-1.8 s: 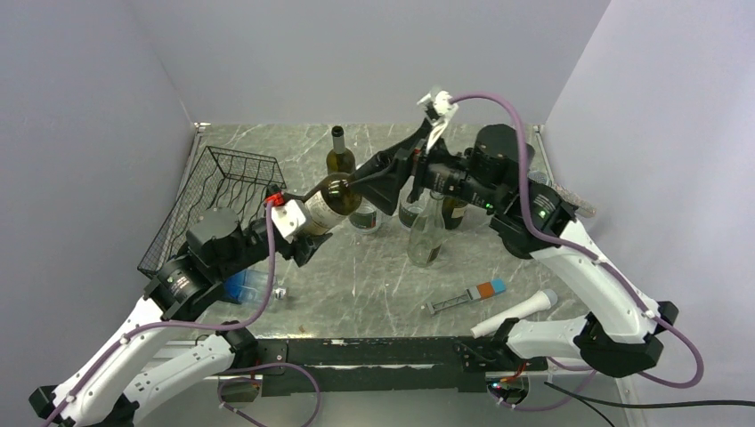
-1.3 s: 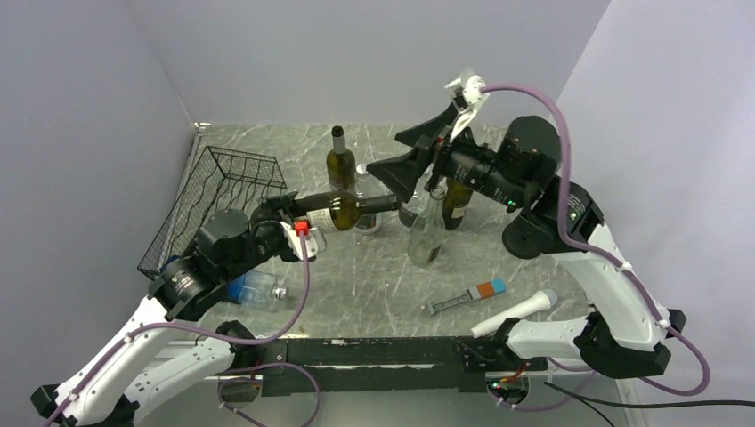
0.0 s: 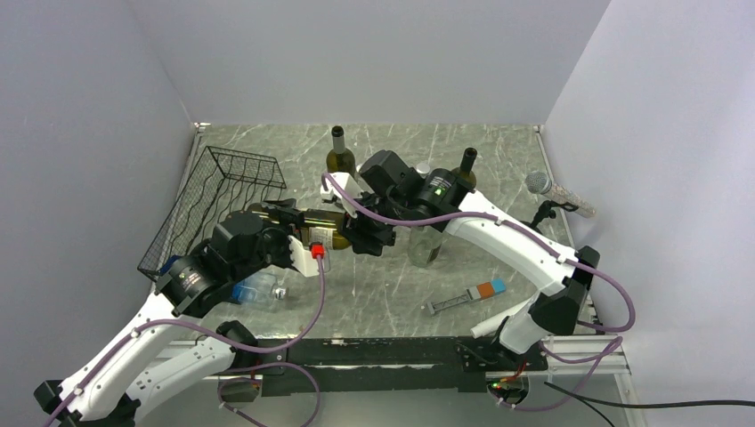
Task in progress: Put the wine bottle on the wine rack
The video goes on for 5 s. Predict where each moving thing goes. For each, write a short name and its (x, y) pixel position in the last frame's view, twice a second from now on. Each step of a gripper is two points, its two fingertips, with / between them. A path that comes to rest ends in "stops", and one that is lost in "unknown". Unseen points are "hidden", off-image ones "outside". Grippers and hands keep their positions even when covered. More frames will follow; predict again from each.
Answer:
green wine bottle with cream label: (313, 228) (306, 229) (314, 206) (316, 216) (307, 246) (294, 263) (276, 259) (253, 255) (235, 249) (226, 246) (224, 245)
robot's left gripper: (294, 203)/(297, 235) (291, 206)/(296, 237) (288, 198)/(300, 235) (263, 200)/(296, 238) (249, 190)/(284, 216) (235, 196)/(270, 218) (226, 199)/(262, 220) (224, 202)/(259, 222) stops
robot's right gripper: (356, 251)/(361, 230) (356, 251)/(359, 240) (360, 237)/(365, 227) (355, 242)/(360, 233) (351, 280)/(356, 271) (334, 282)/(339, 273) (317, 282)/(321, 273) (288, 278)/(292, 270) (274, 273)/(278, 265) (271, 269)/(275, 260) (264, 267)/(270, 251)

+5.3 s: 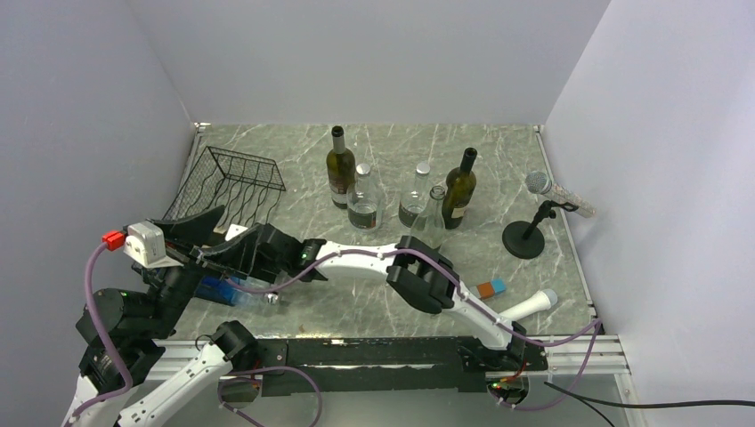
green wine bottle with brown label: (341, 173) (341, 173) (341, 173) (341, 173) (341, 173) (336, 175) (322, 188) (331, 204) (362, 227) (370, 243) (378, 249)
robot's left gripper: (224, 206)/(260, 223) (224, 206)/(259, 223) (186, 194)/(221, 218) (225, 190)/(261, 213) (244, 190)/(279, 210) (243, 190)/(279, 209) (248, 194)/(284, 209) (279, 212)/(312, 221) (334, 230)/(355, 250) (369, 242)/(376, 267) (383, 250)/(385, 275)
robot's right gripper: (259, 271)/(268, 245) (263, 270)/(277, 240) (292, 222)/(315, 194) (317, 136)/(347, 122) (321, 150)/(344, 141) (330, 142)/(337, 140) (306, 155)/(314, 151) (332, 156)/(340, 150) (368, 185)/(375, 178) (373, 200)/(379, 192) (377, 203)/(383, 196)

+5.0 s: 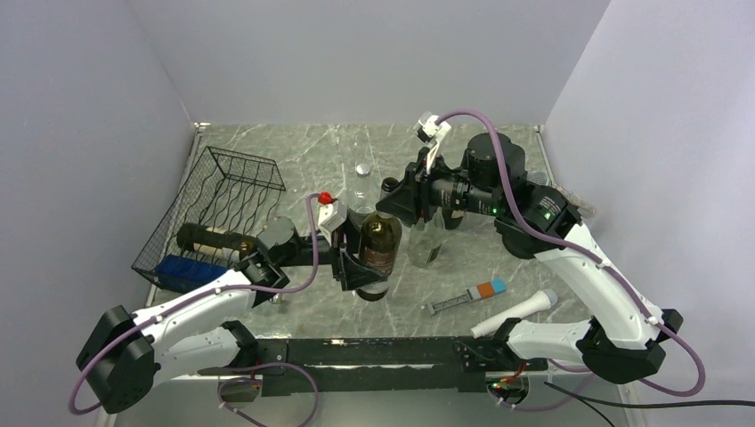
green wine bottle with brown label: (379, 250) (373, 251) (368, 231) (363, 209) (358, 212) (354, 215) (349, 215) (343, 213) (338, 212) (341, 212) (345, 211)
robot's left gripper: (384, 251)/(386, 276) (386, 252)/(388, 279) (374, 236)/(385, 261) (348, 193)/(362, 224) (337, 195)/(346, 226) (338, 193)/(345, 223) (338, 192)/(344, 222) (332, 191)/(337, 220) (333, 190)/(337, 219) (330, 195)/(332, 223) (321, 191)/(332, 226)
robot's right gripper: (377, 204)/(383, 196) (374, 202)/(379, 195) (373, 207)/(394, 182) (403, 199)/(431, 176) (403, 202)/(431, 183) (390, 217)/(415, 199) (387, 245)/(397, 231) (379, 254)/(394, 233) (377, 248)/(393, 224) (378, 247)/(382, 239) (379, 243)/(386, 234)

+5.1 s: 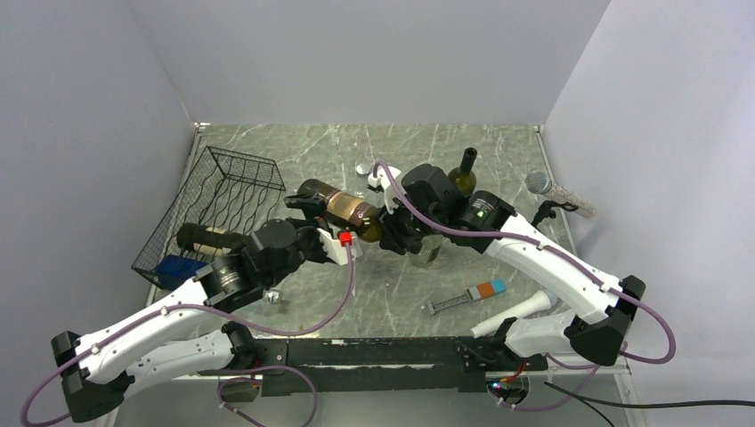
green wine bottle with brown label: (346, 211) (331, 217) (312, 230) (296, 232) (280, 231) (264, 227) (249, 219) (241, 213) stops
robot's left gripper: (317, 192)/(330, 227) (309, 211)/(325, 252) (269, 199)/(301, 240) (266, 201)/(298, 243) (275, 207)/(303, 252) (281, 209)/(307, 256) (283, 209)/(309, 255) (283, 211)/(309, 256) (283, 211)/(309, 255) (278, 207)/(306, 250) (255, 200)/(285, 247)
robot's right gripper: (382, 244)/(389, 235) (372, 247)/(378, 238) (348, 256)/(354, 248) (328, 260)/(335, 253) (311, 256)/(317, 249) (288, 248)/(293, 242) (271, 242)/(276, 236) (267, 240)/(272, 233) (261, 241)/(276, 221) (262, 230)/(284, 205) (284, 199)/(311, 175)

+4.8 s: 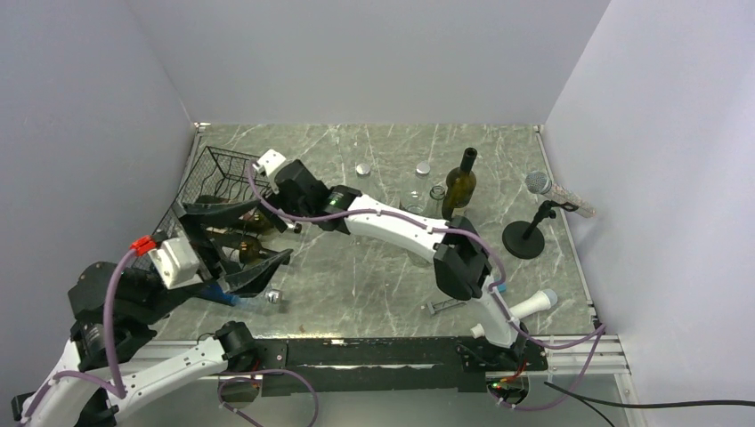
green wine bottle with white label: (458, 193) (458, 193) (458, 193) (458, 193) (460, 193) (451, 145) (414, 104) (359, 147) (341, 206) (354, 231) (354, 241)
robot's left gripper: (261, 201)/(291, 246) (263, 202)/(293, 248) (312, 210)/(337, 248) (323, 202)/(355, 221) (290, 200)/(325, 201) (291, 205)/(324, 207) (293, 205)/(327, 209) (297, 211)/(324, 235) (312, 221)/(337, 251) (335, 234)/(355, 266) (349, 240)/(364, 277)
robot's right gripper: (275, 215)/(300, 190) (319, 147)/(352, 127) (416, 127)/(455, 121) (453, 159)/(486, 160) (464, 162)/(475, 163) (464, 122)/(476, 121) (438, 56)/(450, 54) (385, 89)/(393, 85) (354, 158)/(359, 150) (367, 188)/(369, 177) (365, 202)/(364, 191)

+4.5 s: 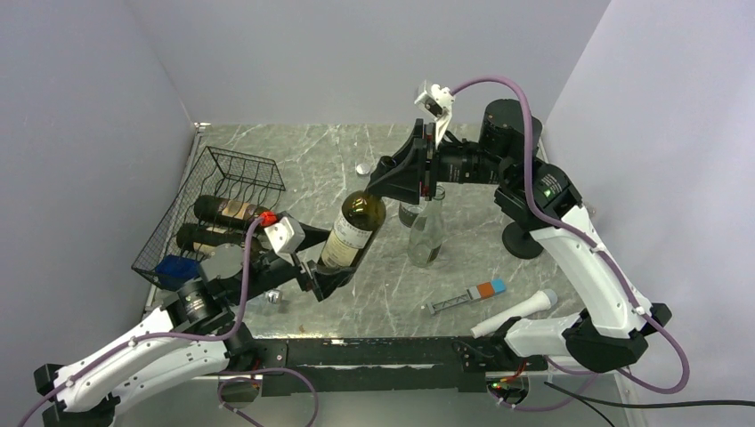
green wine bottle with white label: (354, 230) (354, 240) (357, 243) (352, 243) (337, 252) (331, 250) (325, 248) (317, 240) (311, 231) (307, 220) (308, 210)
robot's left gripper: (334, 234)/(354, 266) (348, 240)/(363, 276) (359, 247)/(369, 277) (336, 245)/(350, 275) (316, 240)/(322, 273) (306, 228)/(308, 259) (304, 226)/(307, 256) (299, 230)/(302, 261) (271, 216)/(291, 252) (235, 209)/(271, 241) (234, 208)/(272, 241)
robot's right gripper: (367, 187)/(370, 177) (365, 201)/(364, 190) (366, 203)/(365, 191) (379, 194)/(395, 162) (382, 203)/(398, 169) (369, 249)/(378, 215) (360, 273)/(364, 248) (362, 269)/(365, 258) (355, 258)/(359, 249) (336, 253)/(342, 245) (339, 235)/(347, 228)

